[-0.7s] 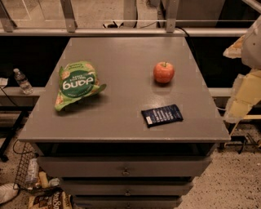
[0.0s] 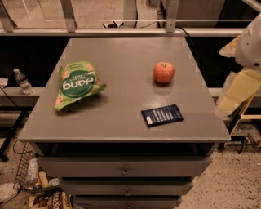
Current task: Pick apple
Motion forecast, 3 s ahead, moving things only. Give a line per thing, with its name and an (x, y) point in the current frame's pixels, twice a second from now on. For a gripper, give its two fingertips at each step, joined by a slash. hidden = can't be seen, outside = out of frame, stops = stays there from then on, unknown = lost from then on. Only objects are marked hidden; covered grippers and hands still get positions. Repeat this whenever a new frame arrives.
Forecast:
red apple: (164, 73) (164, 73) (164, 73) (164, 73) (164, 73) (160, 74) (157, 76)
robot gripper: (219, 114)/(220, 53) (196, 106)/(205, 56) (173, 97)/(190, 59) (162, 92)/(180, 59) (154, 89)/(172, 58) (152, 86)/(166, 62) (150, 83)/(159, 67)

